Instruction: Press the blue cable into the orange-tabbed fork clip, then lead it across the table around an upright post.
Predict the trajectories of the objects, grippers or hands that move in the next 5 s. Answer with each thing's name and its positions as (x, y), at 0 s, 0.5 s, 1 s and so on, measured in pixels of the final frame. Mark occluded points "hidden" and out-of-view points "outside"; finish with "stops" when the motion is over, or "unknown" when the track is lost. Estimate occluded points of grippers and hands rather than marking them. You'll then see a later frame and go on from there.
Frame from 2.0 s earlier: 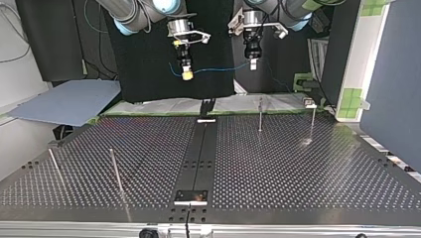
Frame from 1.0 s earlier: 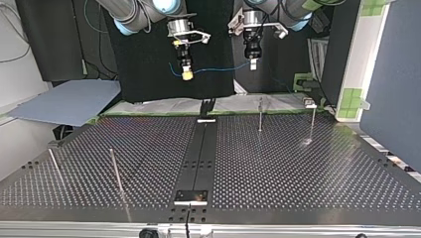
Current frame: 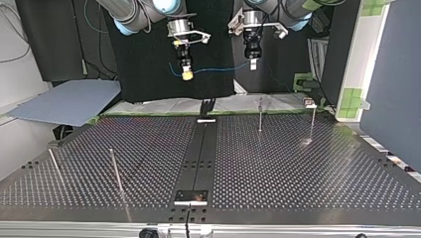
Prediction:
blue cable: (237, 68) (237, 68) (237, 68) (237, 68) (237, 68) (238, 67) (240, 66) (242, 65) (242, 67) (241, 83) (241, 85)
robot's left gripper: (253, 69) (253, 69) (253, 69) (253, 69) (253, 69) (254, 69) (254, 69) (259, 65) (258, 68) (260, 84) (268, 85)
robot's right gripper: (188, 76) (188, 76) (188, 76) (188, 76) (188, 76) (188, 76) (188, 76) (195, 75) (195, 74) (200, 91) (199, 93)

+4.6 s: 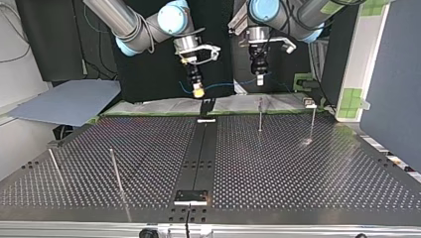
blue cable: (241, 83) (241, 85) (242, 87) (242, 89) (242, 90) (244, 93) (245, 95) (245, 96) (245, 98) (246, 99) (245, 102)
robot's left gripper: (260, 84) (269, 85) (272, 86) (271, 86) (269, 90) (270, 91) (273, 97) (274, 100) (276, 103) (275, 105) (277, 111)
robot's right gripper: (200, 92) (200, 92) (201, 92) (202, 96) (201, 96) (205, 99) (205, 103) (205, 103) (204, 104) (205, 107) (201, 109)

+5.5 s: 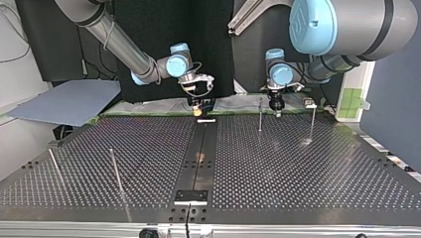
robot's left gripper: (278, 115) (276, 113) (278, 101) (274, 94) (272, 94) (270, 96) (269, 95) (269, 96) (268, 95) (263, 95) (261, 100)

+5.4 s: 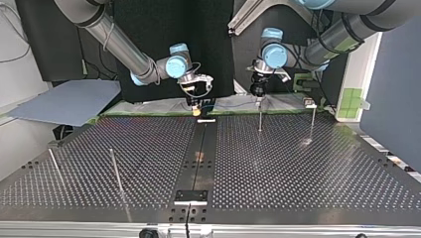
blue cable: (242, 104) (242, 104) (242, 104) (242, 104) (243, 105) (243, 105) (243, 105) (243, 105) (242, 106) (242, 112) (241, 119)
robot's left gripper: (256, 102) (252, 102) (249, 103) (251, 103) (249, 108) (249, 109) (248, 109) (247, 108) (248, 108) (245, 116) (247, 123)
robot's right gripper: (197, 111) (197, 111) (198, 110) (198, 110) (198, 110) (197, 110) (198, 110) (198, 110) (198, 111) (199, 117) (196, 127)

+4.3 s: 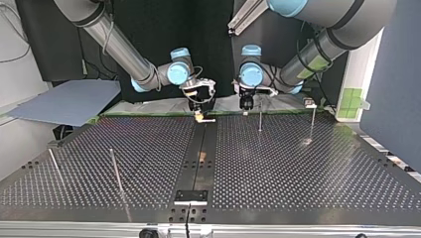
blue cable: (242, 109) (241, 115) (240, 126) (240, 141) (233, 156) (223, 168) (207, 173) (195, 173) (184, 169) (176, 158) (169, 159)
robot's left gripper: (246, 114) (245, 120) (248, 129) (252, 144) (252, 163) (244, 174) (227, 181) (207, 179) (180, 177) (157, 170) (149, 182)
robot's right gripper: (200, 115) (198, 122) (192, 133) (184, 147) (168, 162) (148, 168) (109, 178) (90, 179) (74, 180) (65, 178) (52, 179)

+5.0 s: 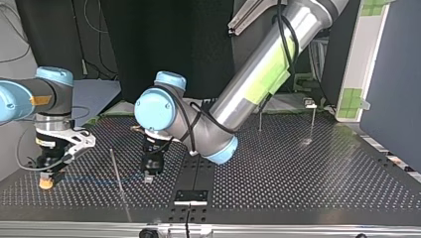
blue cable: (169, 159) (169, 158) (181, 148) (184, 147) (186, 146) (187, 145) (185, 145) (184, 147) (184, 141) (184, 132) (186, 123)
robot's left gripper: (149, 182) (150, 178) (157, 168) (160, 168) (162, 168) (159, 166) (156, 164) (155, 163) (154, 154) (158, 146) (151, 140)
robot's right gripper: (52, 179) (51, 177) (75, 168) (96, 152) (106, 141) (105, 129) (122, 107) (122, 99) (121, 92) (124, 82) (131, 71)

